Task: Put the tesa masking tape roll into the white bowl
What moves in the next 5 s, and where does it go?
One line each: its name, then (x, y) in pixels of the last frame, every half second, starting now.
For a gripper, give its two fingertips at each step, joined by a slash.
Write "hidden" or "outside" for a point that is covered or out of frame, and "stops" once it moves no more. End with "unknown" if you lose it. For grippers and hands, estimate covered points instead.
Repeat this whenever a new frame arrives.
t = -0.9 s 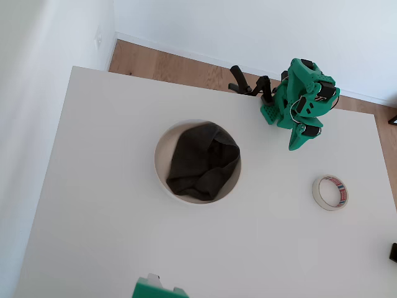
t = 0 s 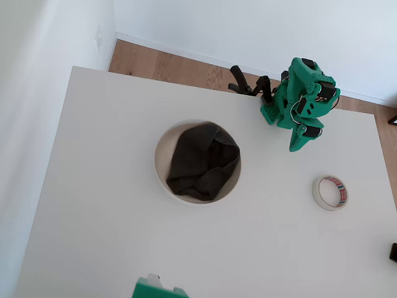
white masking tape roll: (330, 192) (330, 192) (330, 192) (330, 192) (330, 192) (330, 192) (329, 188) (327, 181) (325, 174) (287, 167) (225, 161)
gripper: (290, 151)/(290, 151) (311, 170)/(311, 170) (330, 174)/(334, 179) (323, 178)/(326, 185) (323, 175)/(327, 183) (322, 174)/(326, 183) (326, 173)/(328, 178) (326, 172)/(327, 174) (336, 167)/(337, 168) (264, 149)/(264, 149) (207, 145)/(206, 145)

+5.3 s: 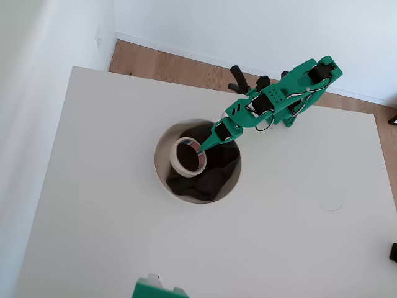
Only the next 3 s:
white masking tape roll: (188, 157) (185, 159) (182, 162) stops
gripper: (204, 149)/(201, 150) (203, 147)/(203, 147) (250, 159)/(250, 159) (314, 155)/(314, 155) (303, 153)/(303, 153) (291, 151)/(291, 151) (289, 150)/(289, 150)

